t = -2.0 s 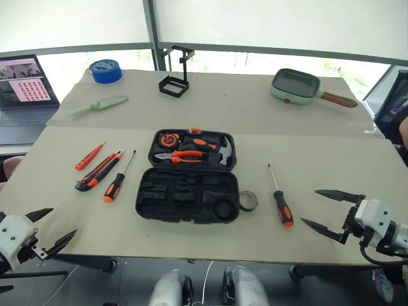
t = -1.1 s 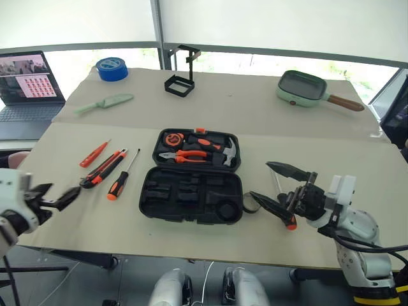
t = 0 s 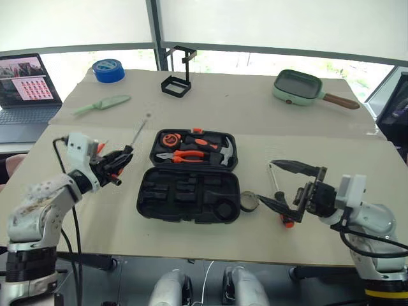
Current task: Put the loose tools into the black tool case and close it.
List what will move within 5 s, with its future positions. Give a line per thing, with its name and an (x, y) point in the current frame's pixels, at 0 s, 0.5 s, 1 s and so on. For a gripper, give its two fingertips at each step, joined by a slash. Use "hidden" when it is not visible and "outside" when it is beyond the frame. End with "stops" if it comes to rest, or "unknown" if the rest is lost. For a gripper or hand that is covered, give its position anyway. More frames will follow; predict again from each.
black tool case: (190, 178) (189, 178) (192, 179) (192, 179) (194, 179) stops
black and orange screwdriver: (126, 154) (178, 171) (182, 173) (187, 176) (183, 182) stops
left gripper: (126, 151)/(133, 154) (176, 169)/(177, 175) (180, 171)/(181, 177) (183, 173)/(184, 179) (181, 178)/(182, 184) (186, 175)/(186, 181) (191, 171)/(190, 178) (174, 178)/(175, 191) (151, 185)/(155, 208) (140, 194)/(145, 224) (163, 184)/(170, 215)
right gripper: (270, 162)/(256, 195) (283, 155)/(269, 185) (281, 160)/(266, 190) (279, 159)/(263, 189) (276, 161)/(261, 190) (274, 164)/(258, 192) (271, 166)/(256, 194) (295, 182)/(276, 205) (325, 203)/(300, 219) (339, 220)/(311, 231) (309, 199)/(284, 208)

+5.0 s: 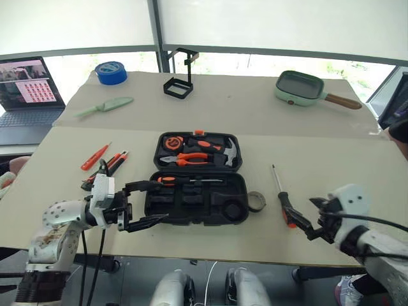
black tool case: (197, 179) (196, 179) (193, 179) (191, 180) (190, 179) (189, 179) (187, 179) stops
black and orange screwdriver: (184, 180) (183, 181) (180, 181) (178, 182) (177, 182) (176, 182) (175, 181) stops
black and orange screwdriver: (285, 201) (288, 194) (282, 170) (206, 180) (205, 186) (200, 187) stops
orange voltage tester pen: (95, 157) (93, 157) (88, 159) (86, 159) (85, 159) (84, 159) (83, 160) (79, 161) (78, 162) (82, 159) (81, 159)
orange and black utility knife: (105, 171) (103, 172) (98, 174) (97, 174) (95, 173) (95, 174) (93, 174) stops
small black tape roll: (256, 201) (256, 201) (252, 200) (251, 201) (250, 200) (249, 199) (247, 199) stops
left gripper: (163, 184)/(170, 215) (175, 186)/(177, 219) (169, 181)/(174, 214) (136, 183)/(147, 209) (132, 188)/(146, 213) (131, 188)/(146, 213) (130, 187)/(146, 211) (123, 188)/(140, 210) (76, 201)/(101, 213) (30, 212)/(58, 212) (57, 186)/(75, 188)
right gripper: (309, 199)/(284, 208) (295, 193)/(283, 202) (289, 177)/(282, 183) (216, 176)/(217, 185) (215, 181)/(215, 190) (210, 177)/(210, 185) (203, 165)/(203, 169) (191, 183)/(192, 186) (207, 174)/(203, 187) (239, 159)/(228, 186) (243, 155)/(229, 184)

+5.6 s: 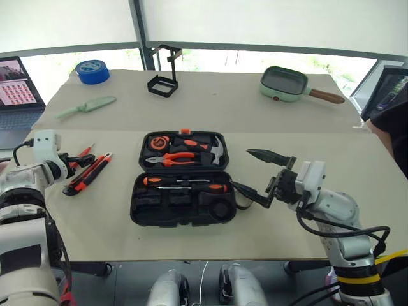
orange voltage tester pen: (79, 159) (105, 157) (138, 155) (158, 175) (163, 183) (168, 191) (168, 193) stops
orange and black utility knife: (88, 175) (89, 174) (89, 174) (90, 174) (93, 173) (95, 172) (96, 172) (94, 173) (92, 174) (98, 171) (94, 173)
left gripper: (89, 156)/(95, 158) (107, 156)/(111, 161) (128, 157)/(131, 164) (148, 172)/(149, 182) (155, 178)/(155, 190) (161, 184)/(161, 197) (169, 181)/(169, 192) (158, 186)/(160, 191) (115, 186)/(126, 193) (23, 211)/(54, 214) (51, 167)/(77, 172)
right gripper: (247, 150)/(229, 181) (250, 155)/(236, 187) (255, 160)/(243, 193) (253, 164)/(242, 198) (249, 167)/(238, 201) (245, 171)/(234, 203) (242, 174)/(231, 207) (241, 176)/(230, 207) (243, 174)/(232, 206) (244, 172)/(231, 203) (246, 170)/(233, 201)

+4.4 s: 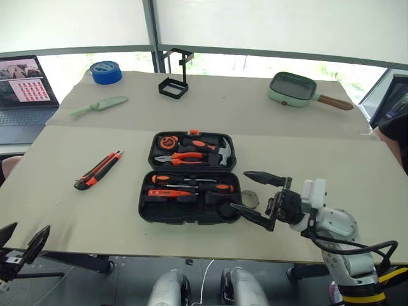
orange and black utility knife: (98, 171) (96, 172) (89, 175) (129, 169) (161, 184) (171, 196) (180, 208) (178, 210) stops
left gripper: (18, 222)/(50, 225) (41, 166)/(70, 171) (88, 168)/(105, 175) (129, 161)/(135, 174) (161, 177)/(161, 194) (170, 187)/(170, 206) (178, 198)/(178, 219) (175, 210)/(175, 214) (183, 207)/(183, 211) (174, 185)/(177, 200) (131, 201)/(136, 233)
right gripper: (243, 173)/(230, 203) (247, 170)/(234, 201) (242, 170)/(228, 201) (243, 169)/(229, 201) (245, 176)/(233, 209) (247, 182)/(237, 214) (250, 187)/(240, 220) (248, 189)/(238, 222) (249, 189)/(238, 221) (282, 193)/(268, 221) (296, 208)/(284, 238)

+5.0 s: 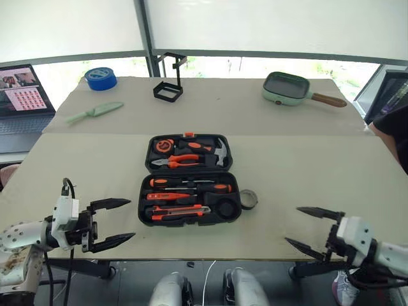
black and orange screwdriver: (202, 189) (203, 189) (203, 189) (201, 189) (203, 189) (205, 189) (205, 189) (204, 189) (203, 189) (202, 194) (202, 198)
orange and black utility knife: (177, 213) (178, 214) (178, 214) (176, 214) (178, 213) (179, 213) (179, 213) (179, 213) (177, 213) (175, 217) (175, 222)
small black tape roll: (248, 200) (249, 200) (256, 207) (250, 197) (240, 203) (233, 207) (231, 208) (230, 209) (228, 209) (226, 214) (227, 220)
left gripper: (131, 201)/(136, 233) (159, 198)/(162, 235) (159, 198)/(164, 233) (162, 201)/(164, 238) (162, 202)/(164, 238) (163, 202)/(165, 238) (163, 202)/(166, 236) (147, 187)/(155, 211) (130, 174)/(133, 180) (140, 175)/(142, 178) (138, 180)/(141, 183)
right gripper: (296, 208)/(284, 238) (251, 194)/(249, 226) (248, 209)/(247, 221) (240, 205)/(240, 210) (234, 209)/(234, 217) (230, 211)/(230, 222) (229, 208)/(232, 232) (235, 191)/(236, 215) (236, 170)/(235, 177) (234, 176)/(233, 179) (242, 179)/(240, 184)

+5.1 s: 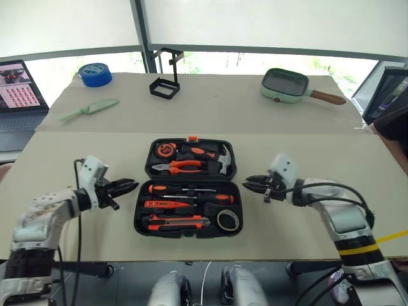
black tool case: (189, 188) (188, 188) (187, 189) (186, 188) (186, 174) (189, 198) (194, 217) (191, 211) (183, 195) (180, 191) (179, 191)
small black tape roll: (228, 221) (227, 220) (226, 222) (224, 220) (226, 211) (228, 225) hidden hidden hidden hidden hidden
left gripper: (135, 180)/(139, 184) (127, 167)/(135, 172) (156, 156)/(156, 160) (155, 162)/(155, 166) (138, 157)/(140, 160) (125, 181)/(132, 191) (124, 188)/(134, 200) (145, 174)/(146, 176) (136, 175)/(137, 177) (157, 170)/(159, 172) (195, 179)/(196, 182)
right gripper: (245, 178)/(242, 184) (245, 168)/(239, 176) (226, 166)/(226, 170) (227, 164)/(227, 168) (229, 152)/(229, 157) (246, 177)/(243, 187) (259, 211)/(255, 225) (252, 230)/(251, 233) (237, 200)/(235, 203) (232, 198)/(231, 201) (229, 209)/(228, 212)

